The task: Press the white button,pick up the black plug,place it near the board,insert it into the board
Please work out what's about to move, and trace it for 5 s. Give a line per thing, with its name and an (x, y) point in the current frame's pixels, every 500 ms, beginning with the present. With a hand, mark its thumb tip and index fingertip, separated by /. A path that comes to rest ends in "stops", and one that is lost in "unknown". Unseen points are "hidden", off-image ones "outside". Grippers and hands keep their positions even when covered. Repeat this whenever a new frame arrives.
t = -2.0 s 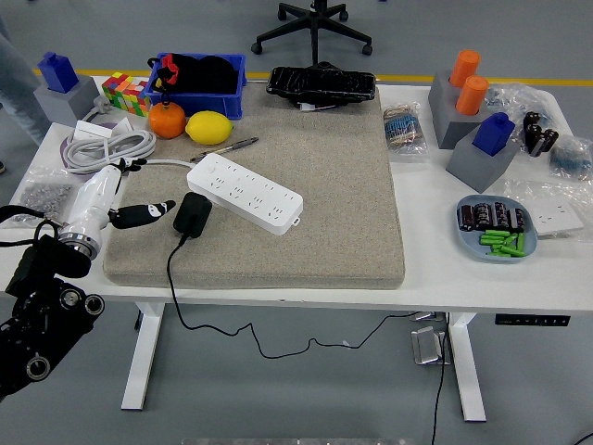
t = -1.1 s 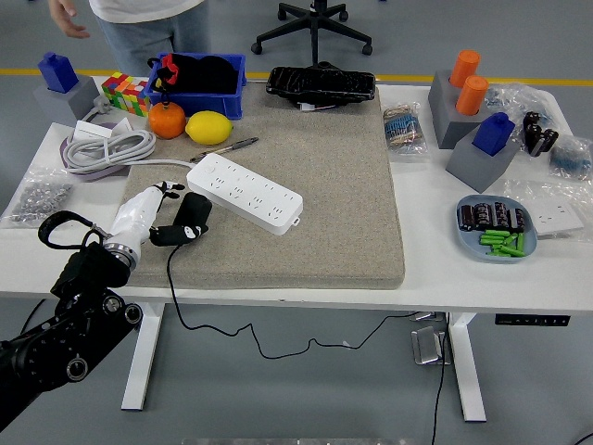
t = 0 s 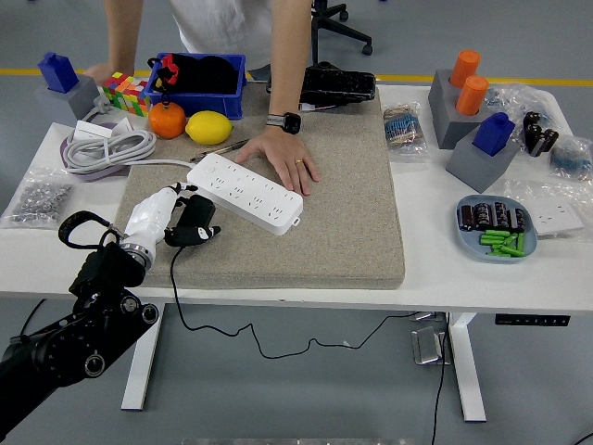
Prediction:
black plug adapter: (196, 217) (195, 218) (196, 212) (201, 201) (223, 190) (237, 186) (235, 186) (231, 192) (227, 192) stops
white and black robot hand: (220, 229)/(197, 188) (208, 229)/(196, 194) (210, 224)/(199, 191) (217, 213)/(205, 180) (238, 201)/(227, 167) (252, 197)/(242, 163) (251, 198)/(242, 164) (246, 204)/(237, 169) (242, 203)/(233, 169) stops

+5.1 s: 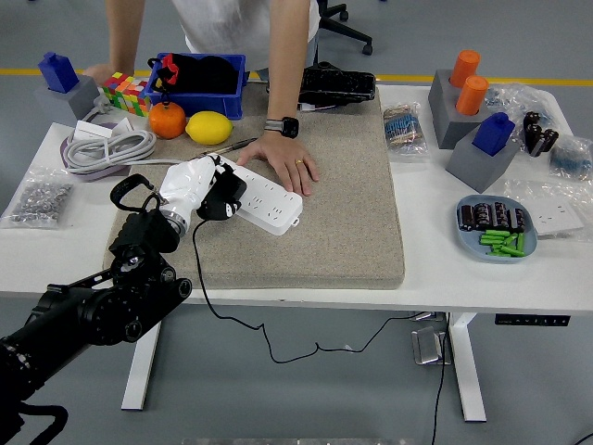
white and black robot hand: (240, 204)/(232, 169) (241, 204)/(233, 169) (239, 210)/(231, 173) (238, 211)/(231, 173) (259, 205)/(233, 153) (269, 176)/(233, 122) (250, 199)/(233, 148) (248, 216)/(229, 170) (248, 221)/(225, 176) (251, 221)/(230, 175) (259, 217)/(242, 173)

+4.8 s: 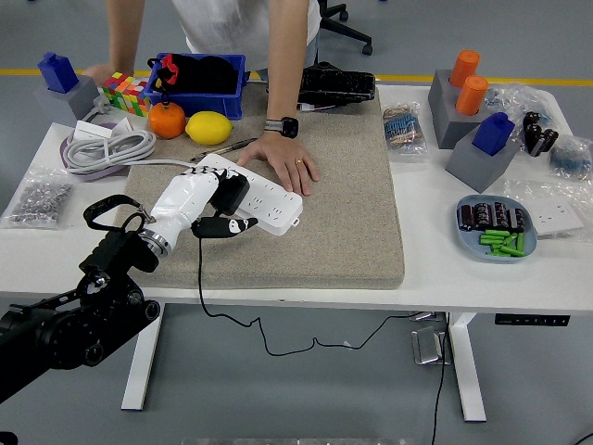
white and black robot hand: (257, 221)/(238, 174) (262, 213)/(247, 170) (258, 212)/(237, 169) (261, 214)/(241, 173) (261, 214)/(243, 173) (263, 216)/(244, 174) (263, 211)/(243, 171) (247, 190)/(232, 155) (219, 183)/(213, 152) (198, 164)/(209, 156) (203, 165)/(214, 167)
human hand on the left: (117, 84)/(86, 87) (117, 84)/(86, 87) (117, 84)/(86, 87) (117, 84)/(86, 87) (117, 84)/(86, 87) (117, 84)/(86, 87) (105, 78)/(83, 84) (64, 51)/(73, 70) outside outside outside
human hand on the right: (238, 165)/(290, 191) (238, 165)/(290, 191) (238, 165)/(290, 191) (238, 165)/(290, 191) (238, 165)/(289, 191) (238, 165)/(289, 191) (241, 158)/(290, 182) (232, 103)/(267, 118) (145, 3)/(153, 7) outside outside

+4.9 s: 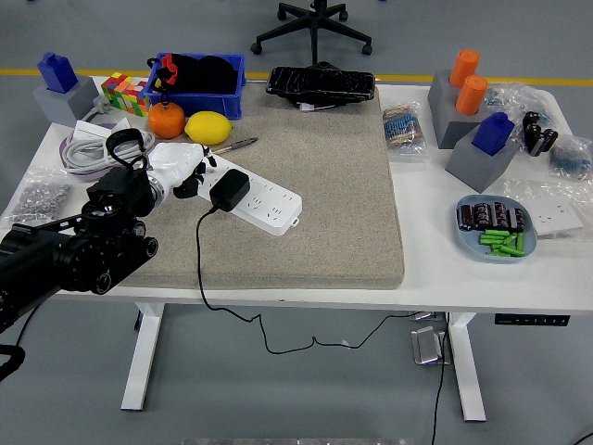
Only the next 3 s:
robot's left hand: (193, 178) (188, 180) (190, 180) (190, 185) (185, 181) (183, 190) (186, 188)

